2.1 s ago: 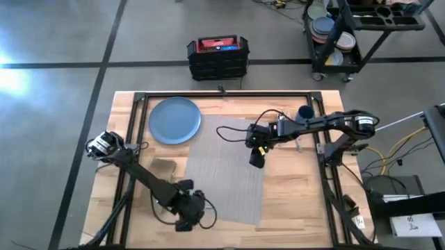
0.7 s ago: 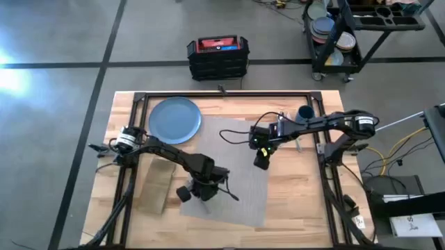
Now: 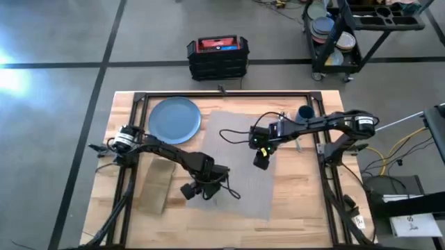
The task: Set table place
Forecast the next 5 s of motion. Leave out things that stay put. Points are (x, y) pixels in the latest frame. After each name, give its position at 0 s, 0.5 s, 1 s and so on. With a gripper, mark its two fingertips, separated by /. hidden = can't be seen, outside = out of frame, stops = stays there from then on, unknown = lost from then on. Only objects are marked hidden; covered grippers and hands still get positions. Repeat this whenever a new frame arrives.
silver fork: (207, 192) (207, 189) (207, 188) (207, 187) (207, 187) (206, 186) (202, 182) (208, 188) stops
left gripper: (202, 194)/(211, 188) (204, 185)/(212, 181) (182, 180)/(189, 175) (164, 176)/(169, 170) (157, 176)/(163, 169) (157, 176)/(162, 170) (156, 177)/(162, 171) (155, 181)/(161, 174) (150, 178)/(156, 172) (157, 182)/(162, 176) (168, 187)/(173, 180)
right gripper: (260, 151)/(262, 153) (259, 150)/(261, 153) (240, 163)/(244, 167) (219, 174)/(224, 181) (204, 180)/(207, 188) (204, 182)/(204, 186) (200, 179)/(200, 183) (204, 184)/(204, 187) (204, 185)/(204, 187) (206, 178)/(207, 181) (211, 176)/(213, 179)

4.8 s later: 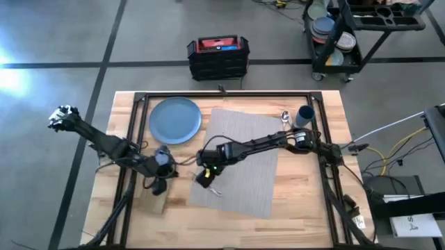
grey woven placemat: (238, 162) (243, 162) (243, 162) (249, 156) stops
silver fork: (207, 186) (214, 188) (216, 188) (222, 176) (226, 174) (225, 171) (221, 168) (218, 169) stops
left gripper: (161, 185)/(166, 178) (178, 190)/(182, 183) (194, 190)/(198, 183) (203, 166)/(209, 160) (210, 167)/(217, 162) (216, 178)/(224, 173) (217, 181)/(226, 178) (213, 177)/(222, 175) (212, 173)/(222, 172) stops
right gripper: (207, 174)/(209, 178) (217, 178)/(219, 181) (241, 158)/(243, 161) (256, 164)/(258, 167) (256, 169)/(258, 172) (257, 165)/(259, 168) stops

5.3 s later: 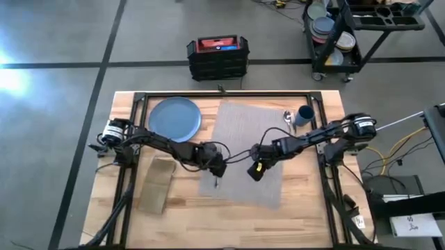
silver fork: (217, 170) (212, 173) (210, 172) (204, 168) (192, 169) (175, 177) (158, 185) (154, 187) stops
left gripper: (215, 171)/(220, 171) (211, 172)/(214, 172) (209, 171)/(212, 171) (203, 167)/(206, 169) (191, 168)/(194, 170) (174, 176)/(177, 178) (156, 184)/(160, 186) (152, 186)/(157, 188) (150, 187)/(157, 189) (148, 187)/(157, 189) (165, 166)/(172, 166)
right gripper: (259, 165)/(261, 168) (255, 167)/(257, 169) (254, 167)/(257, 169) (254, 167)/(257, 169) (254, 167)/(257, 169) (254, 167)/(257, 169) (254, 167)/(257, 169) (254, 165)/(256, 168) (253, 164)/(255, 167) (253, 162)/(255, 165) (256, 149)/(258, 152)

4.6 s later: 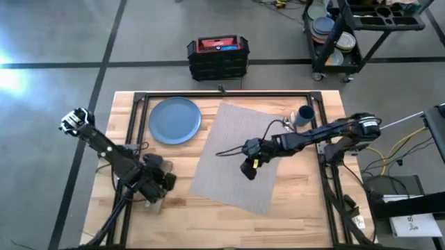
grey woven placemat: (241, 157) (241, 157) (241, 157) (241, 157) (241, 157) (241, 157) (241, 157) (241, 156) (238, 158) (234, 160) (230, 164)
silver spoon: (289, 133) (289, 133) (289, 133) (289, 133) (289, 133) (289, 133) (289, 133) (289, 133) (288, 134) (288, 140) (294, 160)
left gripper: (148, 187)/(157, 190) (169, 161)/(176, 160) (189, 135)/(195, 131) (198, 136)/(202, 132) (203, 141)/(206, 137) (206, 146)/(209, 143) (208, 154)/(211, 151) (209, 158)/(211, 156) (206, 161)/(209, 159) (204, 159)/(206, 157) (203, 154)/(206, 152)
right gripper: (252, 162)/(254, 165) (257, 146)/(259, 149) (261, 131)/(263, 133) (258, 137)/(260, 140) (257, 155)/(259, 158) (256, 176)/(258, 179) (256, 157)/(258, 160) (261, 131)/(263, 134) (263, 127)/(265, 130) (265, 133)/(267, 136) (263, 149)/(265, 152)

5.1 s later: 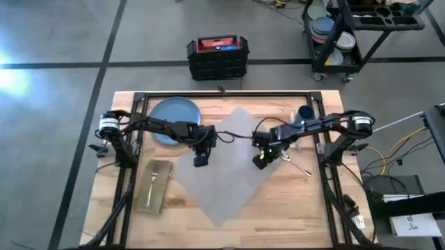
grey woven placemat: (229, 165) (230, 166) (230, 167) (230, 167) (229, 167) (226, 169) (225, 168) (225, 168) (225, 168) (225, 168) (224, 174)
silver spoon: (296, 165) (296, 167) (296, 169) (296, 170) (295, 175) (287, 188) (279, 194) (279, 194) (279, 194) (280, 194) (275, 205)
left gripper: (203, 153)/(206, 151) (205, 154)/(208, 152) (206, 157)/(209, 155) (203, 161)/(206, 159) (201, 158)/(204, 156) (200, 152)/(203, 150) (202, 149)/(205, 147) (204, 151)/(207, 149) (200, 159)/(202, 157) stops
right gripper: (263, 153)/(265, 156) (261, 149)/(263, 152) (260, 144)/(262, 147) (262, 134)/(264, 137) (261, 141)/(263, 144) (261, 155)/(263, 158) (260, 161)/(262, 164) (257, 146)/(259, 149) (261, 131)/(263, 134) (259, 135)/(261, 138) (261, 147)/(263, 150)

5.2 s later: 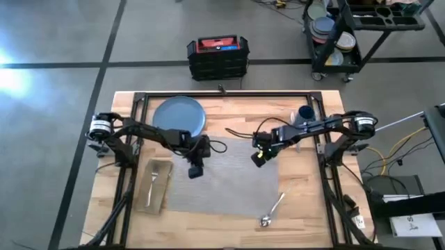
left gripper: (197, 162)/(200, 160) (201, 161)/(204, 159) (202, 161)/(205, 159) (205, 161)/(208, 159) (212, 170)/(214, 168) (215, 176)/(217, 174) stops
right gripper: (261, 151)/(264, 154) (271, 164)/(273, 167) (281, 183)/(285, 187) (286, 197)/(294, 202) (284, 201)/(294, 206) (279, 203)/(288, 209) (274, 206)/(283, 211) (275, 207)/(282, 212) (276, 209)/(284, 214) (274, 210)/(283, 216) (272, 211)/(280, 217)

